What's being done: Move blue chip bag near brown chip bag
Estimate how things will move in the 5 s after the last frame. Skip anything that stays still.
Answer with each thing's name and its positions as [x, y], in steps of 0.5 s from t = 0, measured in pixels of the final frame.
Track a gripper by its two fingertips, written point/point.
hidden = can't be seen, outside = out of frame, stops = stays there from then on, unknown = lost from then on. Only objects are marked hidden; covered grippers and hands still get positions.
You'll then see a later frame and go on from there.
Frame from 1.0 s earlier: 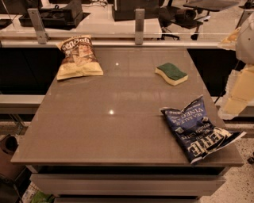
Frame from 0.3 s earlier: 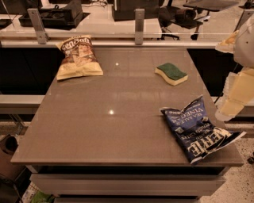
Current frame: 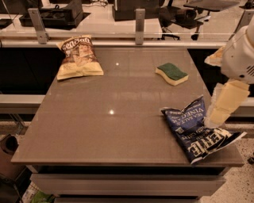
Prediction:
blue chip bag: [197, 130] [197, 131] [198, 132] [199, 133] [199, 133] [199, 131] [198, 126] [197, 119] [195, 112] [190, 87] [183, 67]
robot gripper: [210, 125]/[205, 61] [201, 137]/[196, 81] [196, 145]/[192, 96] [193, 151]/[190, 107] [190, 152]/[190, 112] [190, 147]/[191, 118] [190, 141]/[190, 116] [189, 133]/[190, 111] [188, 125]/[189, 105] [183, 101]/[185, 81] [175, 81]/[178, 62]

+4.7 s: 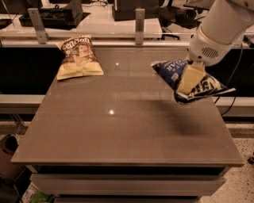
blue chip bag: [189, 80] [180, 61] [173, 52] [167, 48] [160, 44] [148, 43] [136, 43] [125, 44] [116, 46] stops
robot gripper: [181, 94]/[183, 74] [172, 75]/[176, 56] [165, 66]/[169, 48] [159, 61]/[163, 45] [153, 57]/[158, 41] [141, 56]/[146, 41] [130, 54]/[134, 41] [119, 54]/[124, 41] [111, 57]/[115, 44] stops

